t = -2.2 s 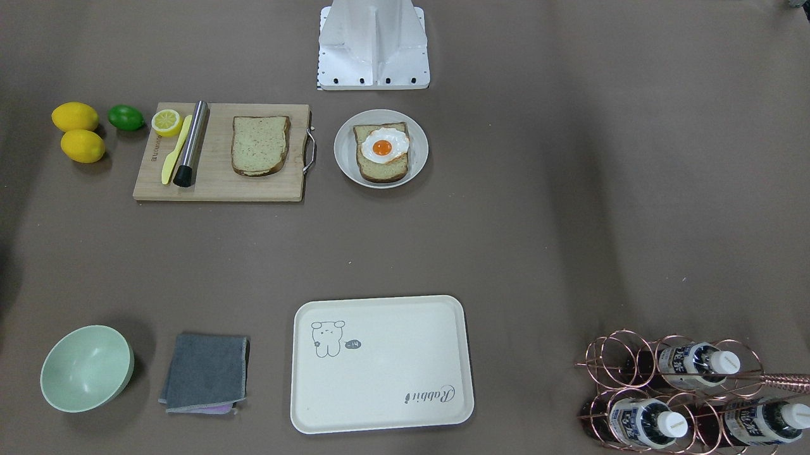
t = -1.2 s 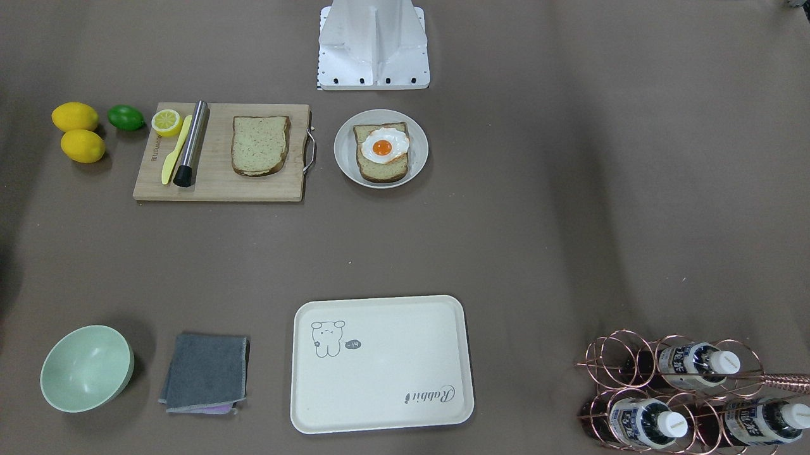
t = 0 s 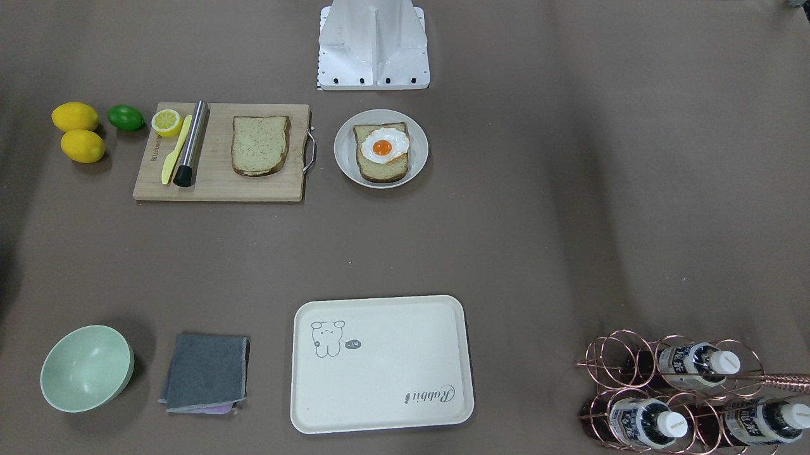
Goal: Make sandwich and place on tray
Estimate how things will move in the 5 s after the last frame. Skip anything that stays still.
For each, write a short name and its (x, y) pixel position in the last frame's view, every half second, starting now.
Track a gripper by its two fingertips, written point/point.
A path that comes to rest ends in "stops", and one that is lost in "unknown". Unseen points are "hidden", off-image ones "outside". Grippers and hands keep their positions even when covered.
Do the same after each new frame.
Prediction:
robot's left gripper: outside outside outside outside outside outside outside outside/(786, 156) (767, 177)/(728, 158) (703, 184)/(661, 170) (640, 196)/(597, 188)
robot's right gripper: outside outside outside outside outside outside outside outside (16, 194)/outside (124, 200)/(77, 213) (200, 180)/(159, 188)

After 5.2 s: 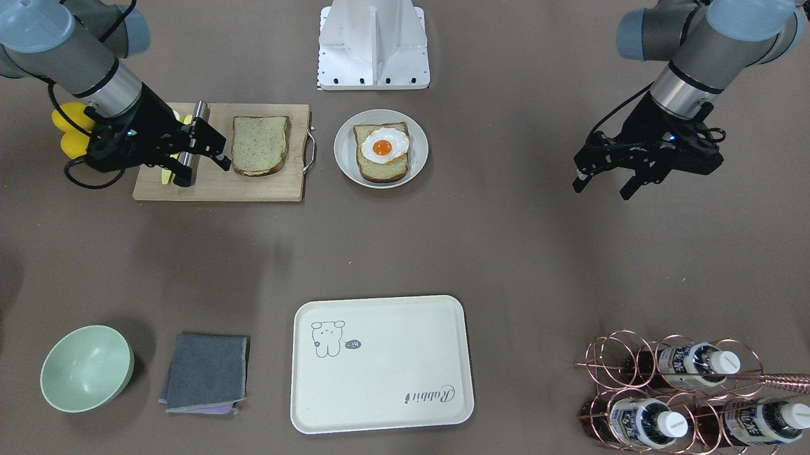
plain bread slice: (259, 145) (259, 145) (259, 145) (260, 145) (262, 145) (265, 145) (276, 141) (292, 135) (323, 132) (358, 134) (367, 138)
robot's left gripper: (620, 196)/(577, 190) (604, 194)/(561, 189) (600, 194)/(557, 188) (600, 195)/(558, 189) (600, 195)/(557, 190) (599, 196)/(556, 191) (598, 197)/(555, 191) (597, 198)/(555, 192) (597, 204)/(556, 198) stops
robot's right gripper: (230, 167)/(190, 175) (248, 151)/(209, 160) (255, 144)/(216, 152) (254, 140)/(221, 147) (253, 140)/(222, 147) (248, 147)/(233, 150) (243, 141)/(239, 142) (253, 131)/(250, 132) (301, 130)/(299, 131) (339, 132)/(337, 133) (352, 139)/(350, 140)

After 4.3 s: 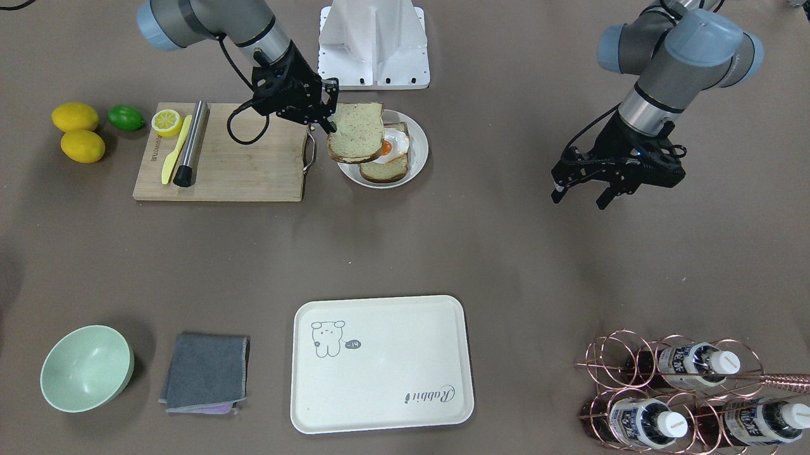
plain bread slice: (356, 133) (364, 136) (373, 140) (379, 144) stops
robot's left gripper: (597, 206)/(556, 200) (597, 206)/(556, 201) (591, 208)/(551, 203) (590, 209)/(550, 203) (588, 207)/(547, 201) (550, 198)/(511, 191) (486, 181)/(448, 173) (449, 157)/(416, 150) (433, 147)/(414, 143) (433, 149)/(417, 145) (429, 151)/(420, 149)
robot's right gripper: (332, 131)/(330, 132) (349, 136)/(347, 137) (355, 141)/(353, 142) (358, 141)/(356, 141) (367, 139)/(349, 145) (358, 141)/(318, 151) (305, 162)/(262, 168) (261, 176)/(218, 180) (253, 181)/(210, 185) stops

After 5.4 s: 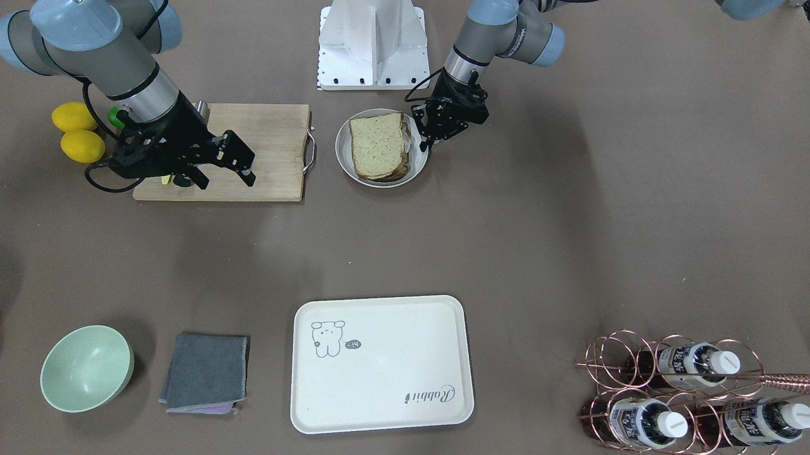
plain bread slice: (377, 145) (369, 148) (361, 150) (367, 209) (374, 274) (382, 340) (376, 359) (377, 361) stops
round white plate: (382, 148) (375, 149) (368, 150) (373, 208) (379, 272) (385, 336) (380, 354) (381, 356) stops
bread slice with fried egg: (383, 150) (376, 152) (369, 154) (374, 211) (381, 275) (388, 339) (381, 358) (382, 360) stops
robot's left gripper: (423, 149)/(422, 148) (425, 149)/(423, 148) (411, 152)/(410, 152) (411, 199)/(410, 200) (426, 262)/(425, 263) (431, 314)/(430, 314) (420, 315)/(419, 316) (421, 317)/(420, 317) (428, 321)/(426, 323) (436, 322)/(426, 331) (472, 311)/(448, 328)

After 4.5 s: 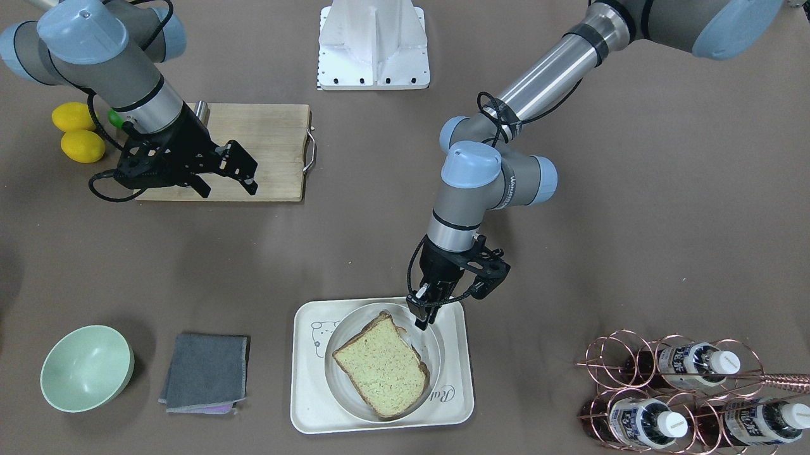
robot's left gripper: (436, 322)/(426, 331) (472, 311)/(448, 328) (526, 259)/(490, 273) (640, 223)/(597, 232) (798, 206)/(748, 207) outside outside outside stops
robot's right gripper: (257, 195)/(213, 199) (254, 199)/(210, 204) (230, 209)/(184, 211) (157, 227)/(101, 227) (27, 223)/outside outside outside outside outside stops

